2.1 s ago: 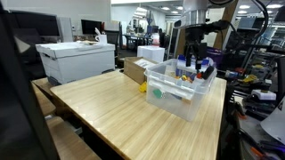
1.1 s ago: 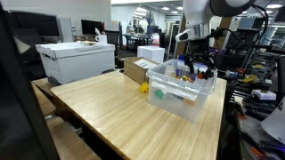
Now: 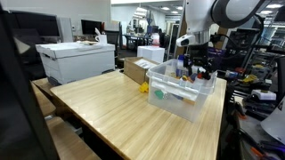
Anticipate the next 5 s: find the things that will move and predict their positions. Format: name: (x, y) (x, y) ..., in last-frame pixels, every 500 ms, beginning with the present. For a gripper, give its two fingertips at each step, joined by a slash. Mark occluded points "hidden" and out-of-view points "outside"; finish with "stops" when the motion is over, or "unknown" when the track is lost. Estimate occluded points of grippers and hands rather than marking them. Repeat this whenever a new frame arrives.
white bottle with red cap: (197, 85) (198, 85) (198, 85) (197, 86) (197, 87) (194, 83) (192, 78) (189, 74) (182, 60) (173, 48) (168, 39)
gripper: (191, 75)/(208, 79) (192, 76)/(208, 80) (193, 78)/(207, 81) (196, 80)/(206, 82) (195, 82)/(206, 84) (193, 84)/(204, 86) (191, 81)/(203, 83) (186, 69)/(198, 70) (179, 56)/(191, 57) (172, 42)/(181, 44) (167, 32)/(174, 35)

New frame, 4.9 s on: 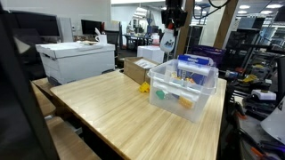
white bottle with red cap: (168, 40) (167, 37) (169, 37) (170, 43) (170, 53) (169, 64) (169, 70) (169, 72) stops
gripper: (168, 34)/(176, 36) (167, 32)/(173, 34) (170, 32)/(174, 34) (172, 37)/(176, 39) (171, 48)/(175, 50) (170, 60)/(174, 62) (170, 65)/(174, 67) (170, 67)/(174, 69) stops

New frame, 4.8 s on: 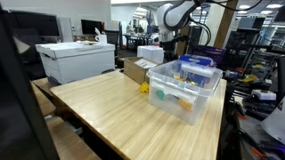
gripper: (170, 67)/(174, 69) (170, 67)/(174, 69) (169, 66)/(174, 69) (166, 60)/(172, 63) (166, 51)/(174, 53) (176, 51)/(185, 52) (188, 64)/(191, 63) (192, 73)/(193, 73) (189, 84)/(190, 84) (180, 90)/(181, 90) (176, 94)/(176, 94)

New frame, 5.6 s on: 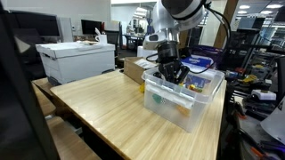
clear plastic bin with toys: (182, 94) (180, 98) (179, 98) (178, 97) stops
gripper: (174, 97)/(174, 97) (174, 102)/(174, 102) (173, 106)/(173, 106) (165, 93)/(166, 93) (162, 69)/(162, 70) (163, 58)/(163, 58) (161, 49)/(161, 49) (161, 45)/(161, 45) (176, 50)/(175, 50) (182, 48)/(182, 48) (185, 39)/(185, 39)

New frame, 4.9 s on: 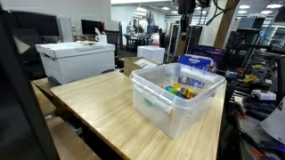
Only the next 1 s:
gripper: (184, 41)/(184, 41) (190, 35)/(190, 35) (197, 40)/(196, 40)

